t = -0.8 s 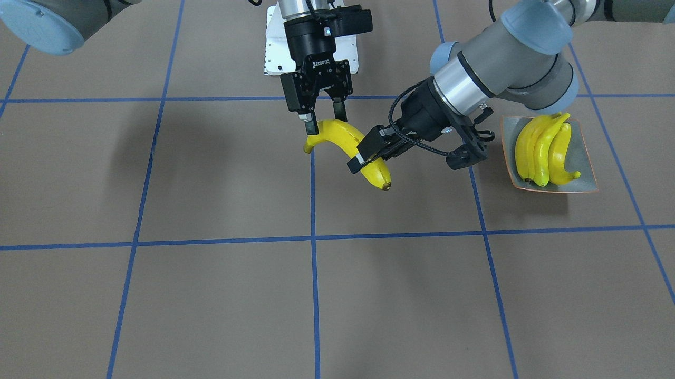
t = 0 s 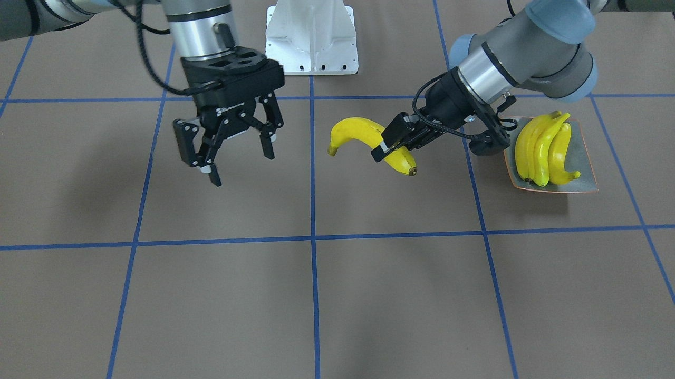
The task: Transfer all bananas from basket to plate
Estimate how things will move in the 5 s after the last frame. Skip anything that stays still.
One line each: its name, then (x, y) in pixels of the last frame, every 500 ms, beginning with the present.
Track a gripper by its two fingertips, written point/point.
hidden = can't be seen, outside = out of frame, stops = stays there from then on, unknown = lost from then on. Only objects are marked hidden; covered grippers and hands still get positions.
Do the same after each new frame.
yellow banana: (374, 141) (433, 128) (492, 115) (518, 116) (535, 121) (552, 125) (558, 129) (559, 134) (560, 138) (560, 144) (560, 149)
robot's left gripper: (386, 158)/(374, 158) (439, 136)/(428, 134) (503, 129)/(493, 127) (538, 125)/(534, 130) (553, 135)/(553, 142) (566, 134)/(567, 142) (572, 135)/(573, 142) (572, 140)/(573, 147) (572, 147)/(572, 154) (576, 141)/(576, 156) (592, 132)/(595, 141)
robot's right gripper: (270, 159)/(222, 183) (137, 210)/(76, 245) (30, 220)/outside outside outside outside outside stops

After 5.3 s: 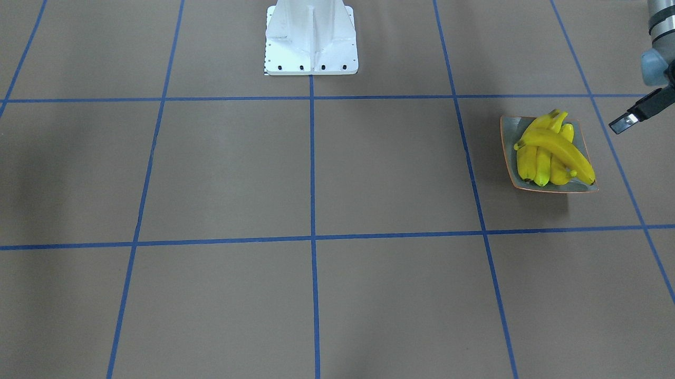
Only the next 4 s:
robot's left gripper: (611, 130)/(611, 131) (662, 148)/(645, 137) outside outside outside outside outside outside outside

